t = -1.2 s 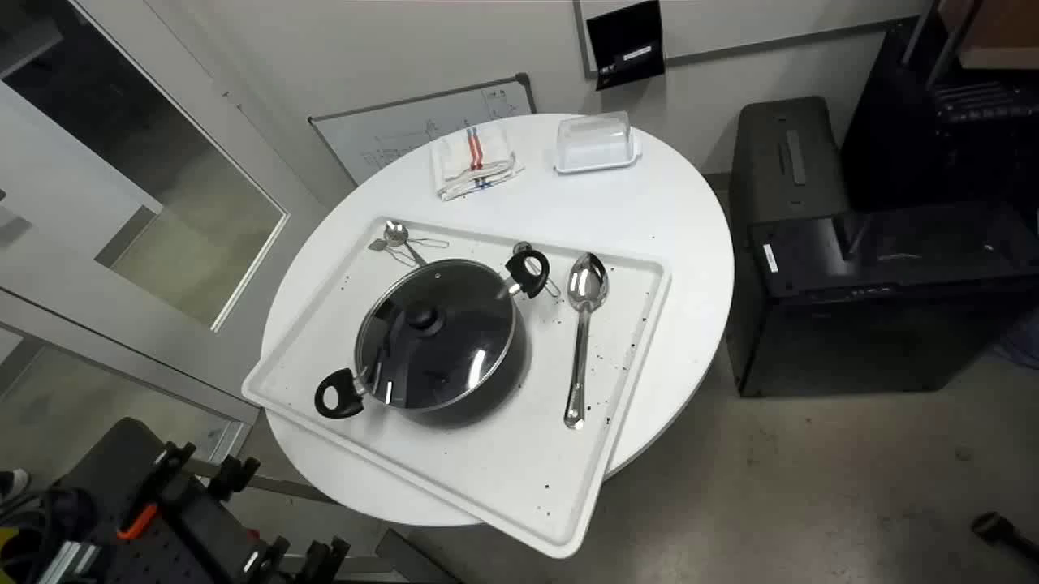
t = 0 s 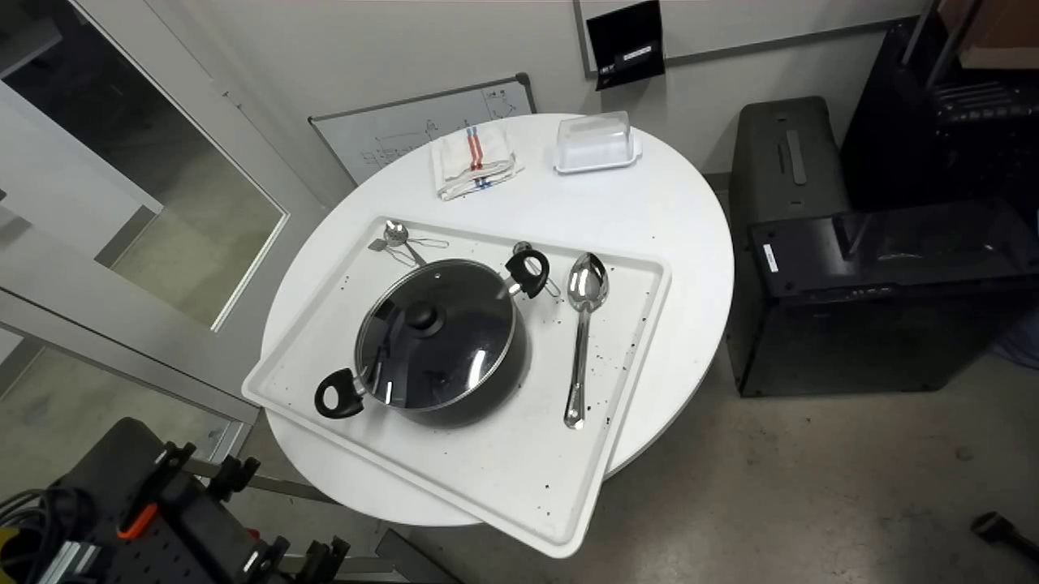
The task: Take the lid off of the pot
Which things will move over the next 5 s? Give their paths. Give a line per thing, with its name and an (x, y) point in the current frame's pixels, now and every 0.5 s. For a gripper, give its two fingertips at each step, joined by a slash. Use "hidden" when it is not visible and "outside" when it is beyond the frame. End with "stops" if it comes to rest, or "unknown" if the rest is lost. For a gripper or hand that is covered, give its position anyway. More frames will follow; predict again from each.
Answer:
gripper: outside (67, 221)/(28, 171) (222, 254)/(184, 210) (328, 282)/(292, 247) (395, 298)/(359, 267) (424, 308)/(389, 278) (432, 320)/(398, 290) (438, 329)/(405, 299) (435, 324)/(417, 308) (435, 323)/(418, 308) (427, 310)/(409, 294)

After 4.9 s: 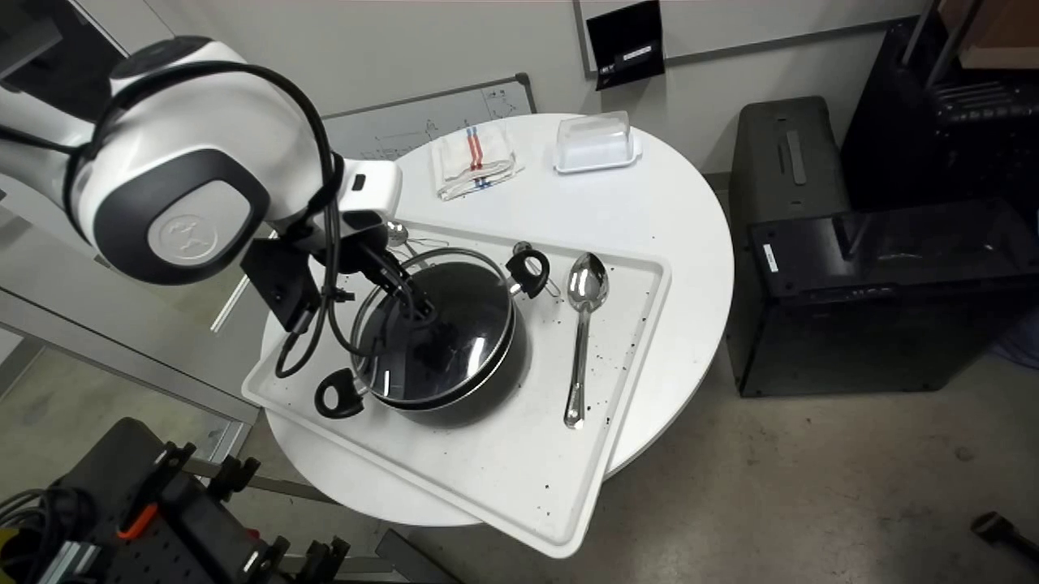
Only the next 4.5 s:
glass lid with black knob: (432, 324) (404, 306) (363, 298) (323, 291) (318, 290) (334, 298) (354, 312) (361, 320) stops
gripper: (429, 313)/(411, 298) (403, 294)/(384, 280) (361, 282)/(341, 274) (318, 272)/(297, 271) (308, 269)/(287, 272) (328, 282)/(307, 284) (350, 296)/(330, 299) (361, 307)/(341, 310) (367, 304)/(339, 308) (352, 291)/(310, 295)

